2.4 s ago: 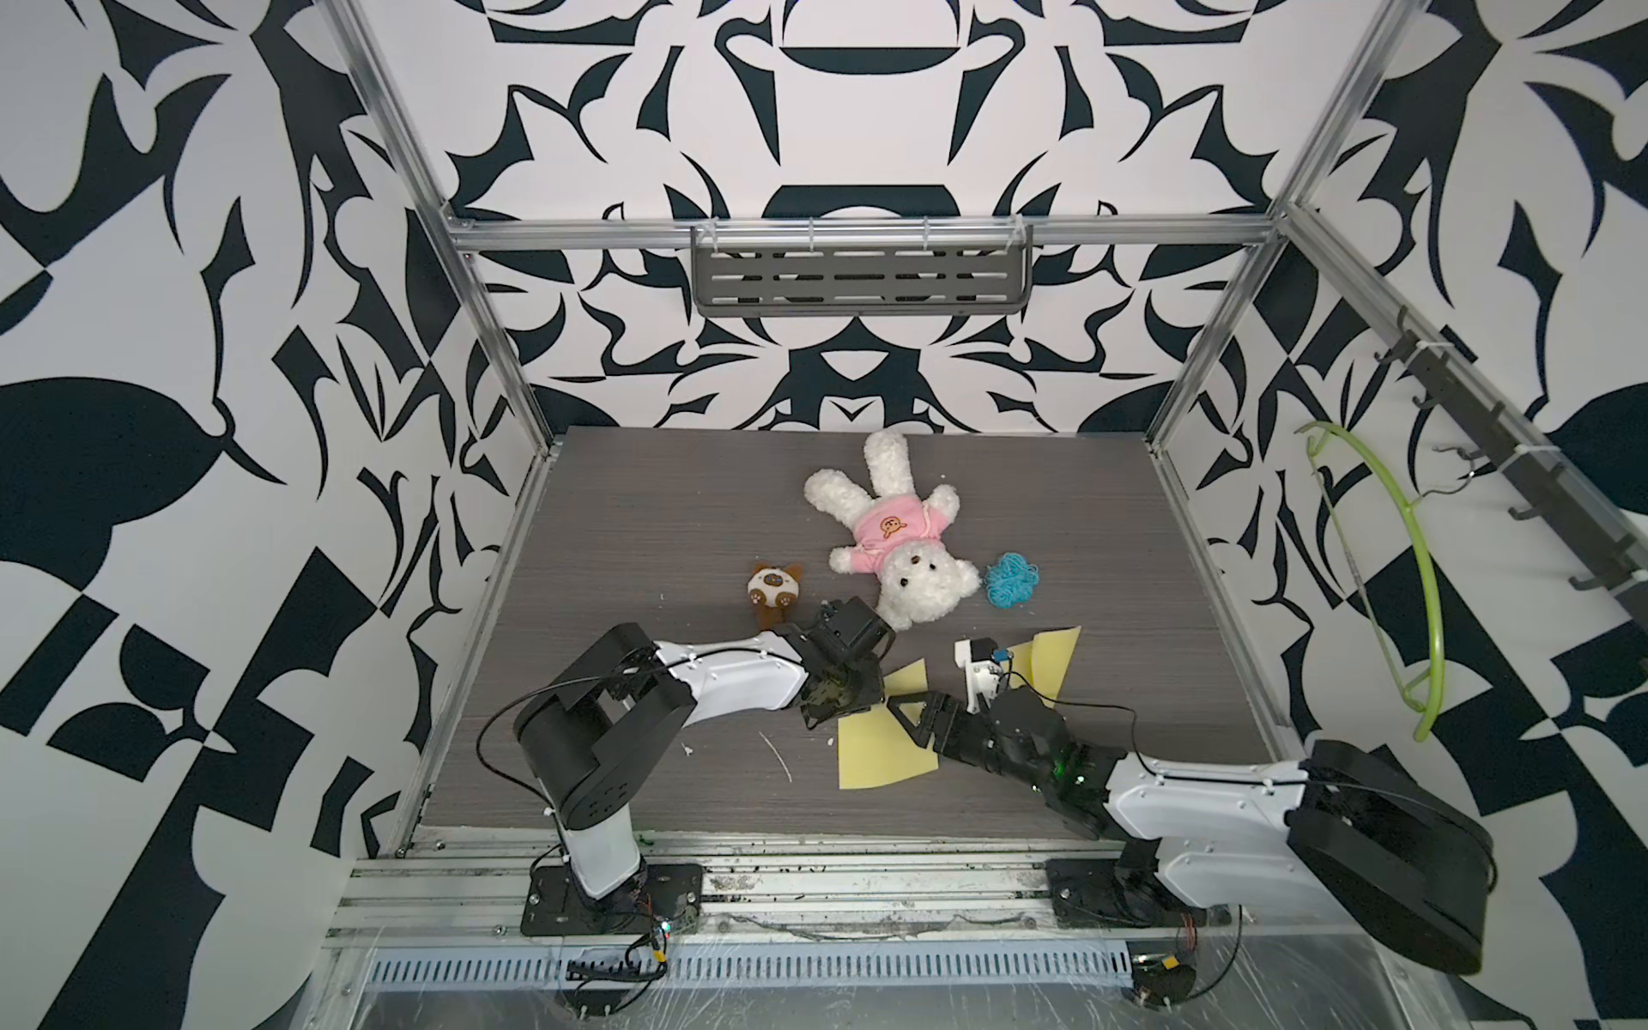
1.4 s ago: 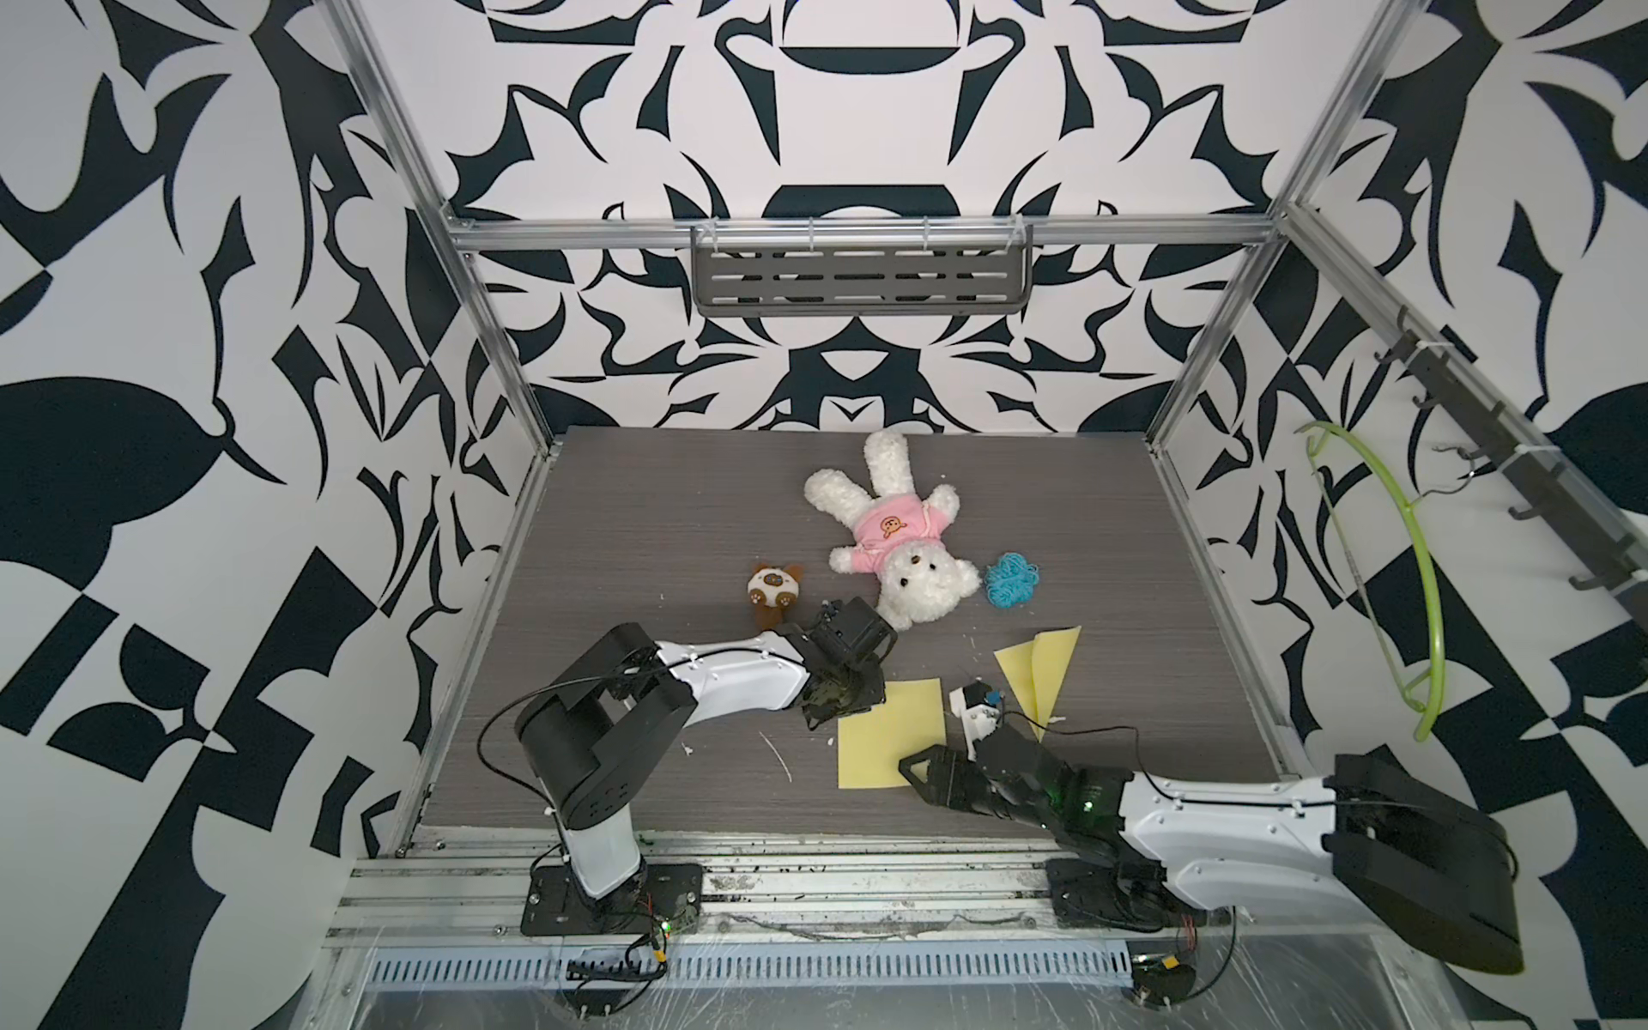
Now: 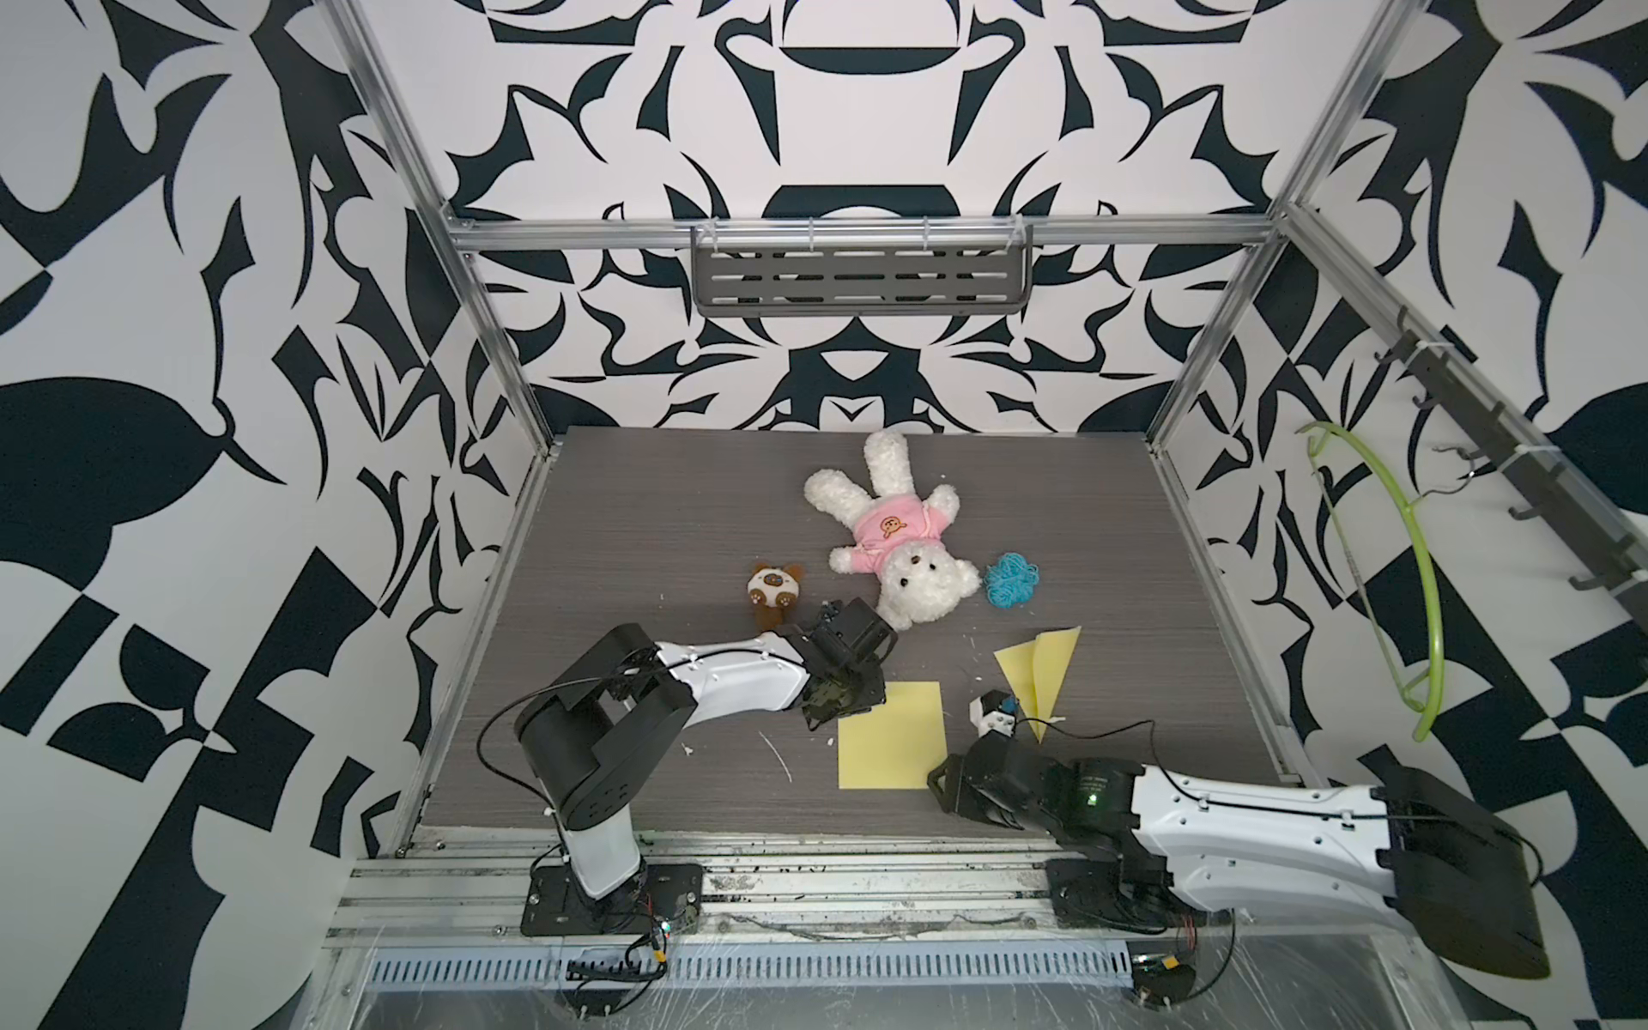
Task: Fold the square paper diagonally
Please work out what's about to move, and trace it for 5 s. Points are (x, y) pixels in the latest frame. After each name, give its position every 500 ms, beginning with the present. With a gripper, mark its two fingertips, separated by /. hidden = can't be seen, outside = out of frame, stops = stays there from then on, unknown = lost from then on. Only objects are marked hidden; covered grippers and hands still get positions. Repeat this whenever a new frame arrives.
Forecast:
left gripper: (845, 711)/(857, 703) (843, 712)/(856, 704) (842, 713)/(855, 705) (841, 715)/(854, 707) (838, 722)/(850, 714) (837, 730)/(850, 722) (835, 735)/(848, 726) (820, 732)/(837, 724) (818, 735)/(836, 728) (825, 738)/(843, 730) (831, 740)/(849, 732)
right gripper: (930, 775)/(945, 801) (913, 759)/(929, 788) (897, 742)/(912, 775) (881, 741)/(899, 778) (883, 739)/(901, 778) (908, 743)/(922, 778) (920, 748)/(931, 780) (928, 756)/(934, 782) stops

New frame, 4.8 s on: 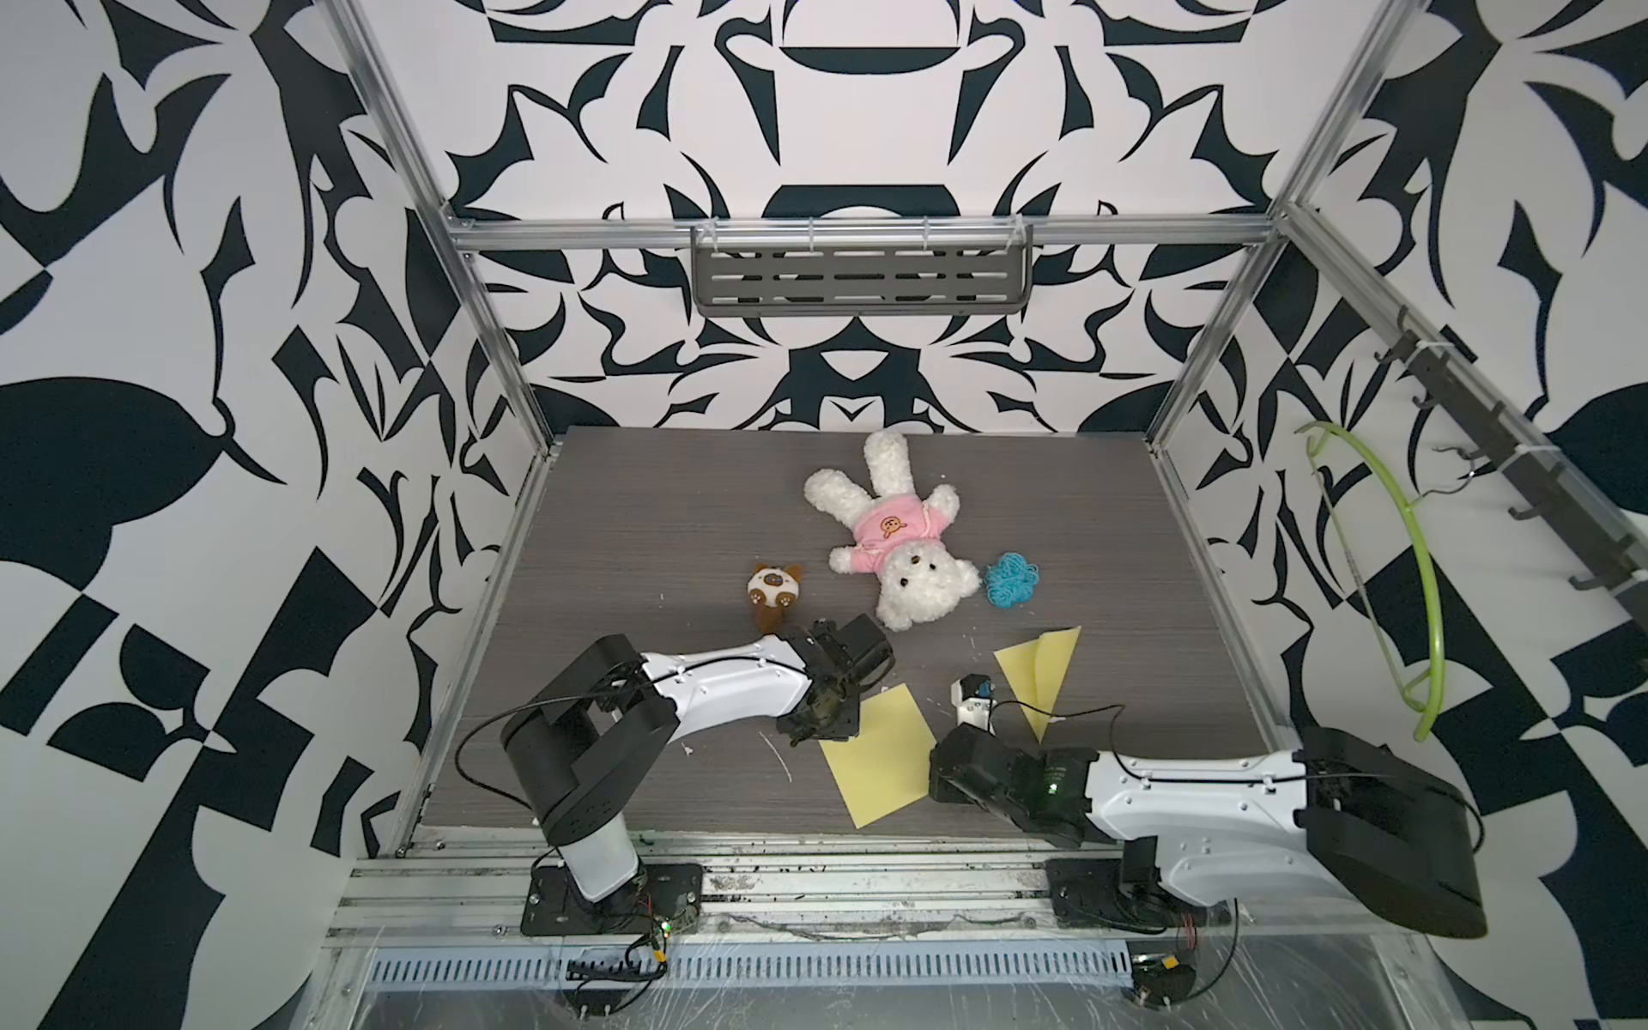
yellow square paper: (881, 754) (881, 752) (881, 754) (865, 762) (850, 765) (848, 769) (850, 775) (861, 783) stops
left gripper: (829, 739)/(847, 731) (834, 741)/(852, 734) (837, 744)/(855, 736) (809, 754)/(829, 747) (796, 754)/(816, 747) (801, 756)/(822, 748) (815, 760)/(835, 752) (853, 770)/(871, 765) stops
right gripper: (932, 762)/(935, 785) (930, 760)/(932, 785) (930, 760)/(932, 785) (932, 767)/(935, 788) (914, 765)/(922, 791) (903, 765)/(910, 788) (894, 766)/(902, 785) (896, 770)/(904, 785) (898, 770)/(906, 785) (899, 770)/(906, 785) (911, 766)/(921, 785)

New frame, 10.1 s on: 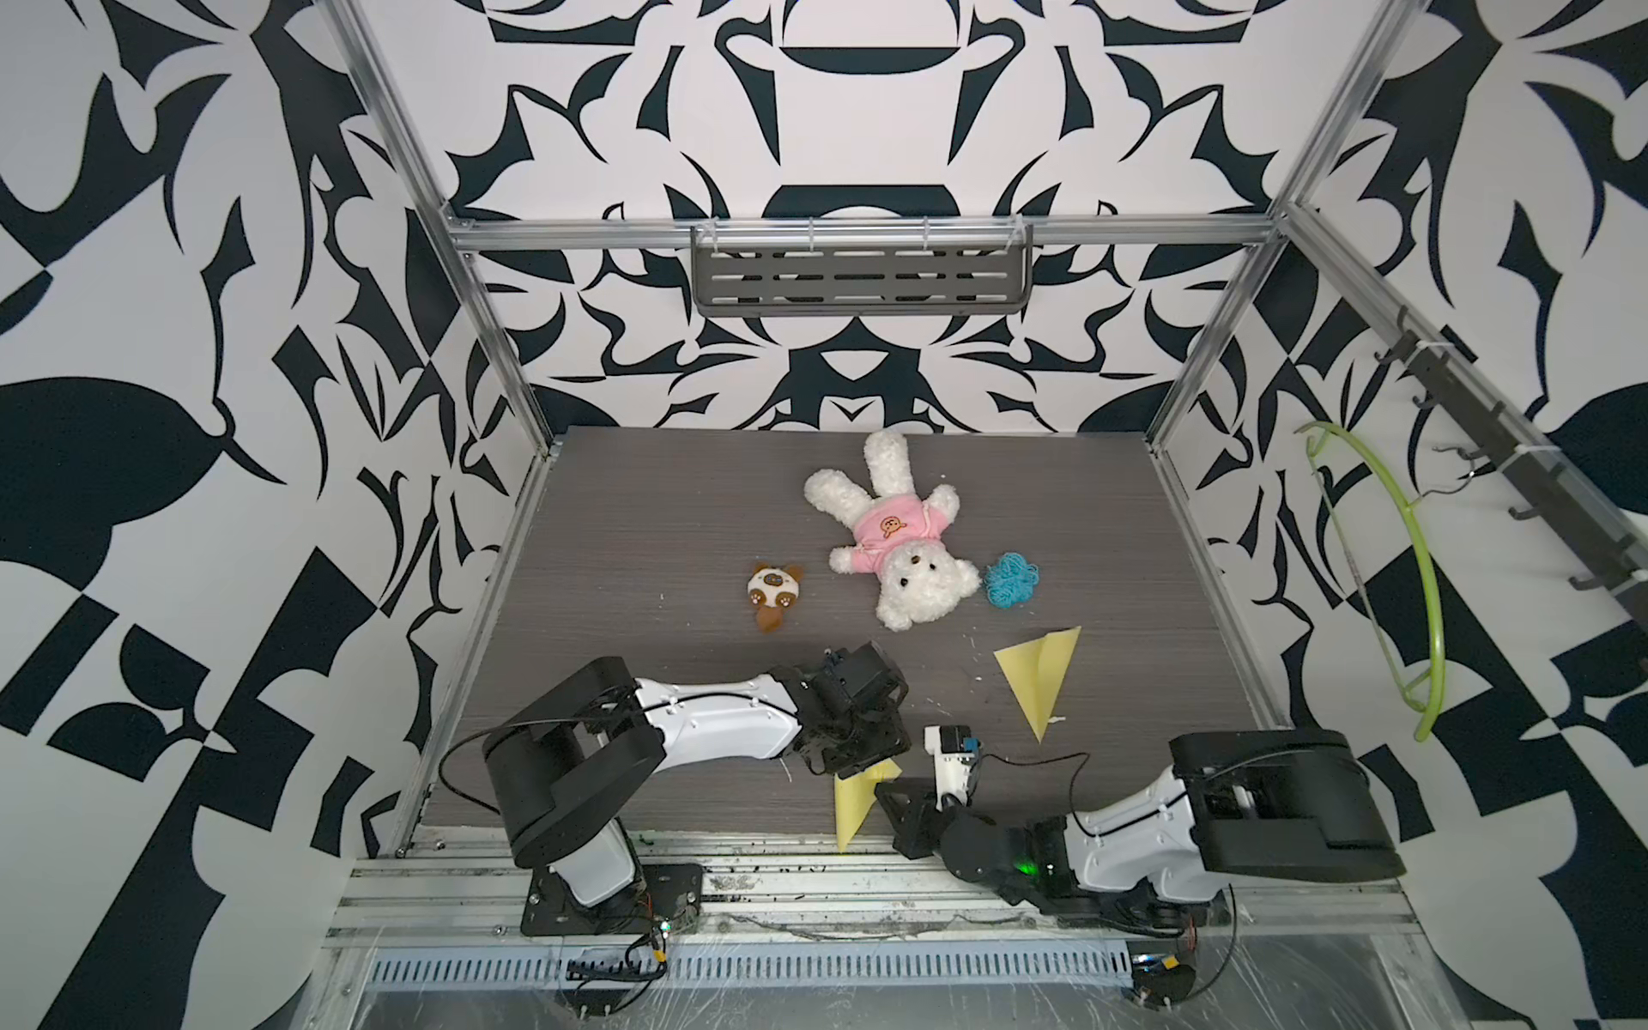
left gripper: (852, 770)/(870, 762) (852, 770)/(870, 762) (852, 770)/(870, 762) (852, 770)/(870, 762) (851, 770)/(869, 762) (843, 770)/(861, 762) (837, 770)/(855, 762) (830, 770)/(848, 762) (825, 771)/(843, 763) stops

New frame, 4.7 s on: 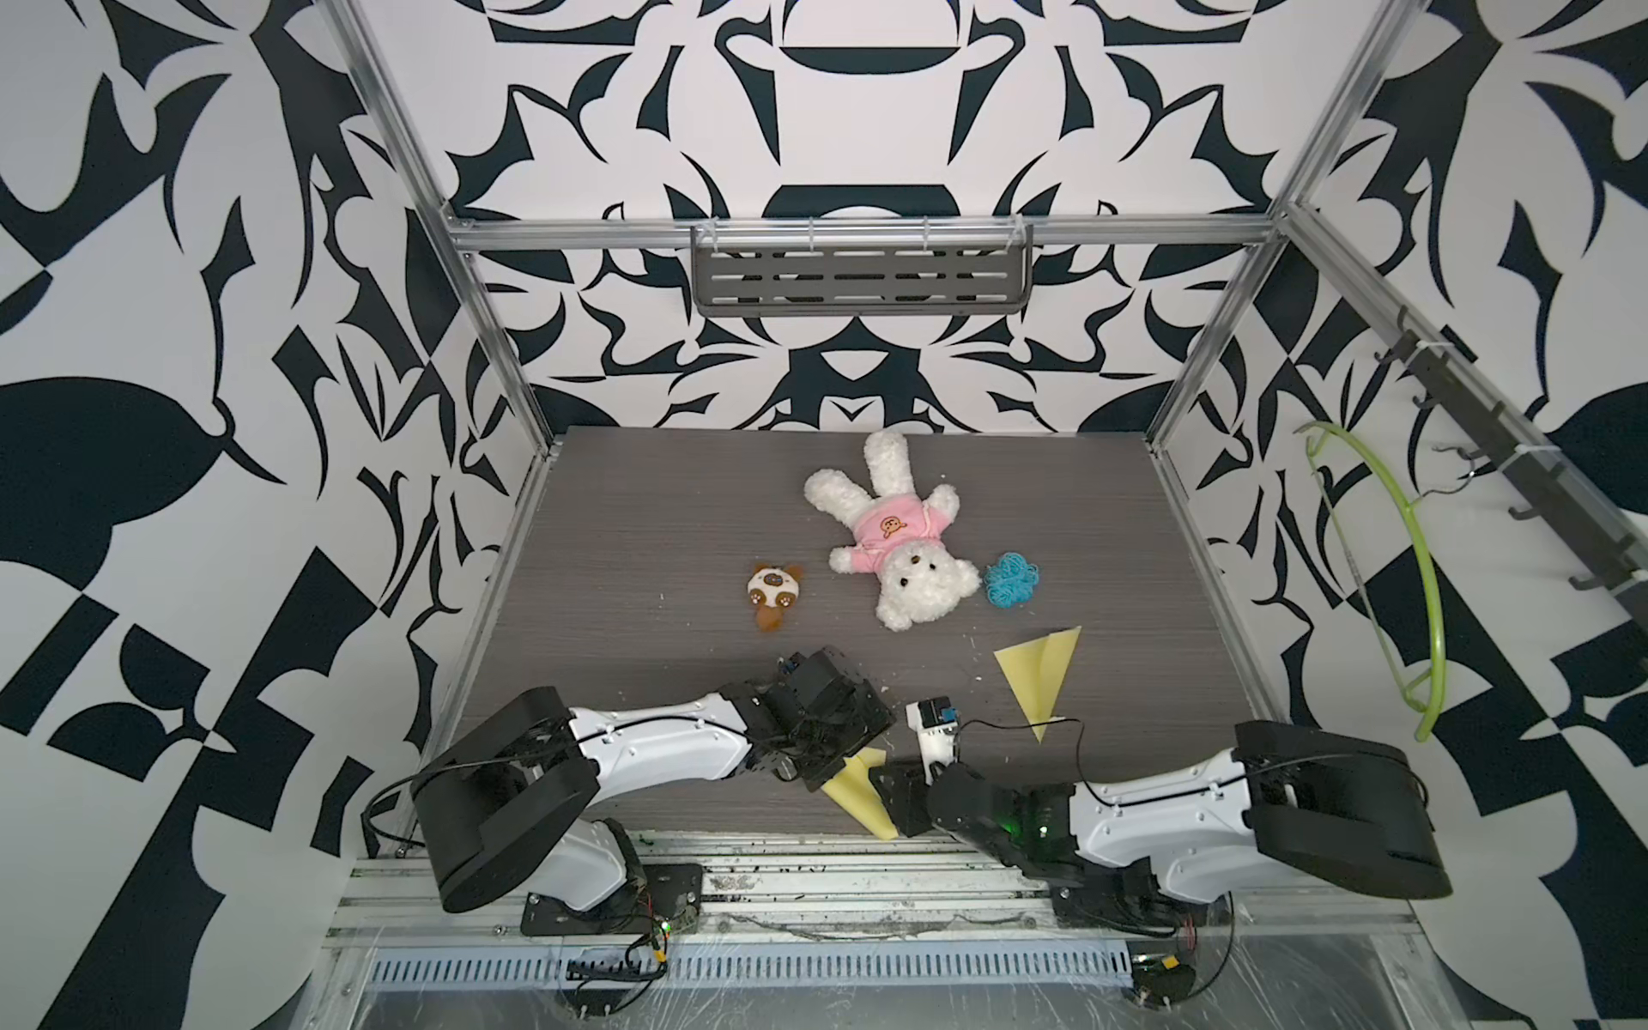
yellow square paper: (852, 780) (851, 780) (848, 780) (842, 780) (836, 779) (830, 778) (827, 778) (813, 758) (840, 741) (901, 736) (909, 736)
left gripper: (816, 775)/(834, 765) (815, 775)/(833, 765) (811, 775)/(829, 765) (804, 774)/(822, 764) (799, 773)/(817, 762) (794, 771)/(812, 761) (789, 770)/(807, 760) (760, 666)/(778, 684) (779, 656)/(793, 672) (842, 754)/(850, 736) (860, 765)/(870, 747)
right gripper: (868, 770)/(883, 801) (858, 760)/(874, 792) (850, 750)/(866, 784) (848, 754)/(863, 789) (848, 773)/(865, 803) (849, 792)/(867, 818) (851, 805)/(869, 828) (843, 770)/(860, 791) (879, 752)/(886, 774) (950, 760)/(942, 791) (953, 757)/(945, 791)

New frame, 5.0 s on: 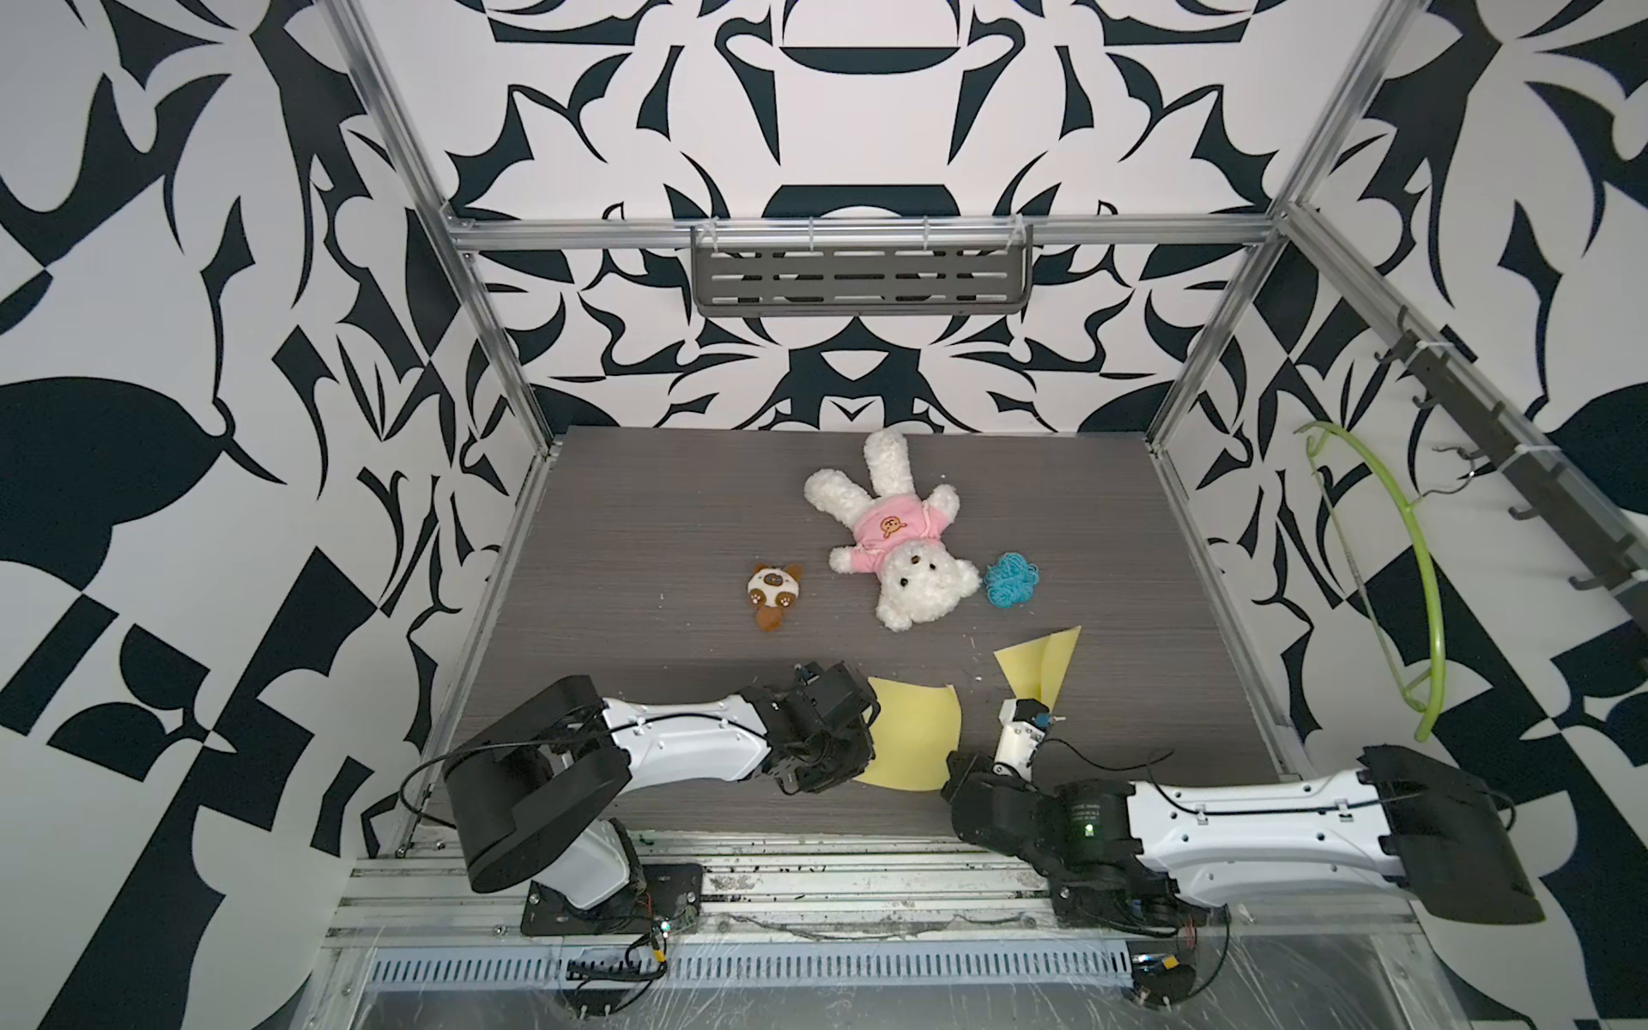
right gripper: (953, 757)/(945, 791) (969, 728)/(968, 759) (965, 702)/(964, 732) (969, 692)/(970, 723) (955, 696)/(959, 728) (927, 718)/(937, 744) (902, 740)/(913, 760) (889, 752)/(902, 771) (881, 762)/(894, 779) stops

